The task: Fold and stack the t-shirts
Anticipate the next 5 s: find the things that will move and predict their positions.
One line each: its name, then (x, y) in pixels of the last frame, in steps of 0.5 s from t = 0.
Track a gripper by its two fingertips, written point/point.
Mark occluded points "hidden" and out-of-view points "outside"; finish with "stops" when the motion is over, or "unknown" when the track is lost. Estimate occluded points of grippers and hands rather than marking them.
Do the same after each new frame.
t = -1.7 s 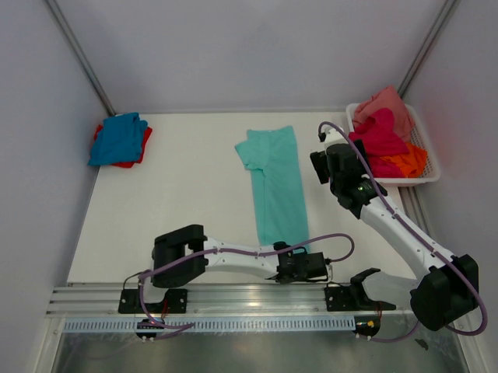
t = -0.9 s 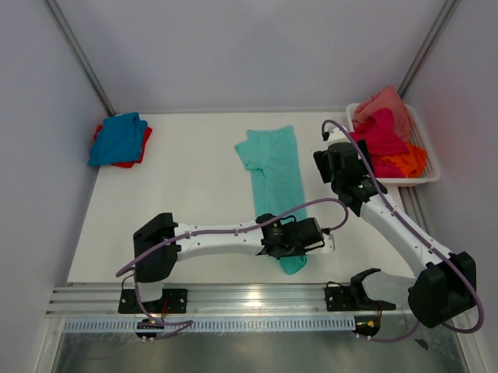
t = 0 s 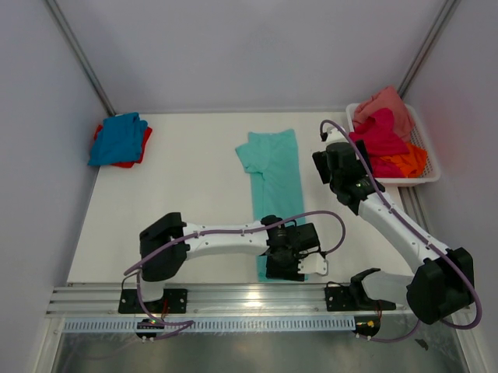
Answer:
teal t-shirt: (276, 204) (276, 204) (276, 204) (276, 204) (276, 204) (276, 204) (276, 205) (276, 208) (277, 201) (277, 192) (277, 184)
robot's left gripper: (278, 265)/(276, 279) (277, 264)/(275, 281) (280, 257)/(279, 274) (276, 264)/(276, 281) (281, 265)/(280, 283) (282, 266)/(281, 284) (281, 272)/(281, 282) (282, 275)/(282, 277) (290, 253)/(290, 255) (283, 228)/(283, 231) (292, 206)/(292, 209)
robot's right gripper: (332, 168)/(361, 160) (333, 168)/(361, 160) (333, 169)/(361, 161) (334, 169)/(362, 161) (334, 169)/(362, 161) (334, 169)/(363, 161) (334, 169)/(363, 161) (334, 169)/(363, 161) (335, 169)/(363, 161) (336, 169)/(365, 161) (349, 162)/(380, 159)

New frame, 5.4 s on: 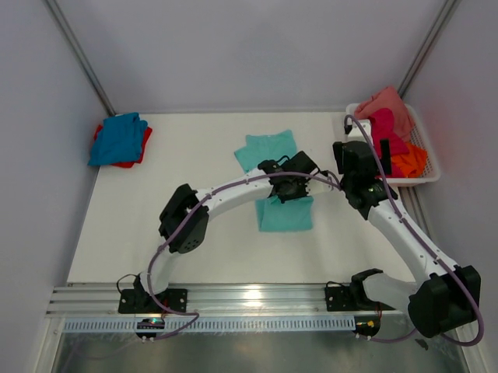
robot's left gripper: (288, 191)/(289, 194) (281, 173)/(282, 176) (280, 176)/(281, 178) (270, 159)/(280, 182) (254, 155)/(266, 175) (243, 158)/(257, 177) (242, 128)/(263, 145) (245, 159)/(264, 178) (247, 165)/(265, 185) stops
robot's right gripper: (353, 158)/(384, 157) (350, 161)/(380, 158) (349, 162)/(379, 158) (346, 163)/(376, 159) (335, 171)/(365, 164) (317, 166)/(344, 156) (301, 179)/(324, 166) (293, 193)/(314, 180) (300, 187)/(323, 177) (296, 169)/(320, 160) (293, 178)/(315, 168)

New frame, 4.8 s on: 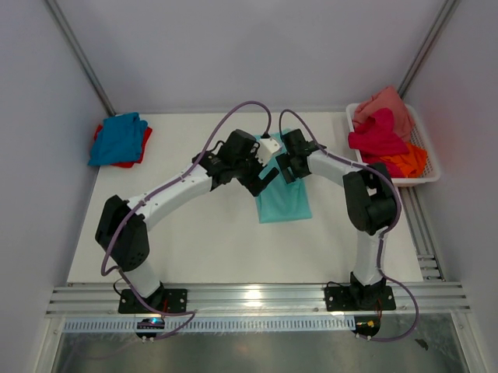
teal t-shirt: (276, 176) (277, 176) (277, 176) (277, 176) (277, 176) (277, 176) (277, 176) (276, 176) (279, 190) (281, 205) (294, 216)
robot's left gripper: (248, 167)/(265, 187) (249, 172)/(266, 192) (248, 177)/(264, 197) (259, 200)/(270, 225) (273, 215)/(277, 243) (279, 211)/(282, 237) (282, 203)/(285, 227) (280, 222)/(280, 222) (281, 228)/(281, 228) (289, 245)/(289, 245) (304, 226)/(304, 226)
robot's right gripper: (293, 178)/(315, 168) (296, 175)/(318, 165) (304, 154)/(329, 144) (308, 164)/(333, 155) (330, 160)/(358, 156) (333, 159)/(361, 155) (333, 159)/(361, 155) (333, 159)/(361, 155) (335, 158)/(363, 154) (338, 156)/(366, 153) (347, 146)/(378, 146)

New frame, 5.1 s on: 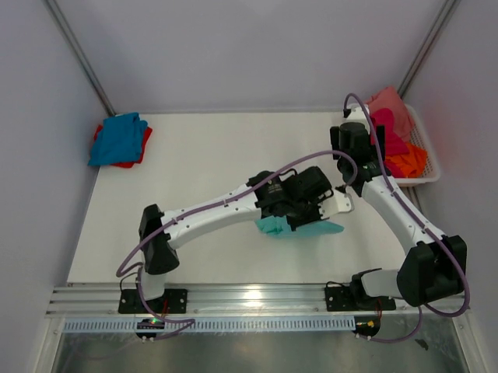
teal t-shirt: (296, 217) (292, 211) (289, 205) (284, 195) (278, 191) (276, 194) (270, 194) (266, 190) (270, 194) (273, 200) (277, 209)
robot's left gripper: (305, 221)/(305, 221) (292, 191)/(292, 191) (284, 182)/(284, 182) (273, 171)/(273, 171) (262, 167)/(262, 167) (256, 179)/(256, 179) (246, 183)/(246, 183) (243, 177)/(243, 177) (259, 167)/(259, 167) (280, 197)/(280, 197) (295, 234)/(295, 234)
robot's right gripper: (348, 146)/(378, 146) (350, 145)/(381, 145) (349, 146)/(380, 145) (344, 148)/(374, 146) (334, 156)/(363, 152) (318, 168)/(345, 159) (301, 183)/(322, 170) (301, 184)/(321, 171) (323, 165)/(350, 159) (326, 161)/(353, 156) (328, 160)/(355, 156)

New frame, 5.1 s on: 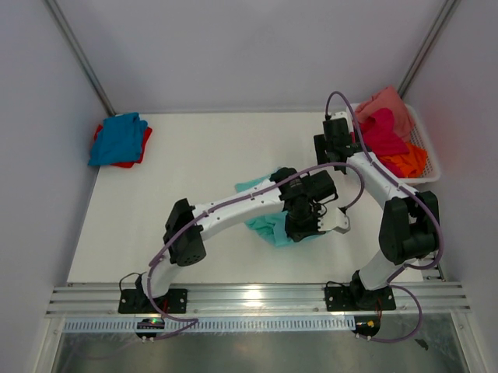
teal t-shirt: (279, 211) (280, 231) (282, 238) (282, 239) (282, 239) (282, 237) (282, 225) (280, 215) (278, 206) (277, 197) (277, 197)
robot's left gripper: (298, 242)/(298, 242) (298, 279)/(298, 279) (296, 275)/(293, 302) (292, 183)/(304, 213) (232, 137)/(258, 154) (224, 139)/(250, 154) (220, 141)/(245, 155) (219, 146)/(244, 161) (230, 162)/(251, 178) (252, 188)/(264, 212) (260, 203)/(269, 227)
robot's right gripper: (328, 160)/(355, 156) (328, 160)/(355, 157) (321, 165)/(347, 159) (300, 174)/(322, 163) (282, 203)/(293, 183) (282, 215)/(292, 197) (270, 194)/(284, 179) (263, 174)/(281, 163) (274, 160)/(296, 154) (284, 158)/(306, 148) (308, 148)/(335, 137)

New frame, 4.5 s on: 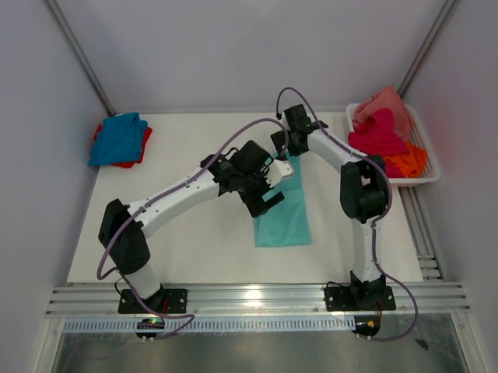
robot's left gripper: (252, 188)/(264, 212) (260, 203)/(269, 227) (262, 204)/(271, 228) (258, 210)/(267, 233) (256, 212)/(267, 234) (249, 211)/(261, 233) (268, 198)/(276, 226) (281, 228)/(282, 256) (280, 229)/(281, 257) (282, 221)/(285, 246) (283, 226)/(285, 248)
robot's right gripper: (284, 158)/(306, 148) (308, 148)/(335, 138) (306, 189)/(329, 177) (302, 199)/(324, 186) (308, 204)/(330, 192) (311, 201)/(333, 189) (317, 179)/(342, 170) (329, 178)/(355, 170) stops

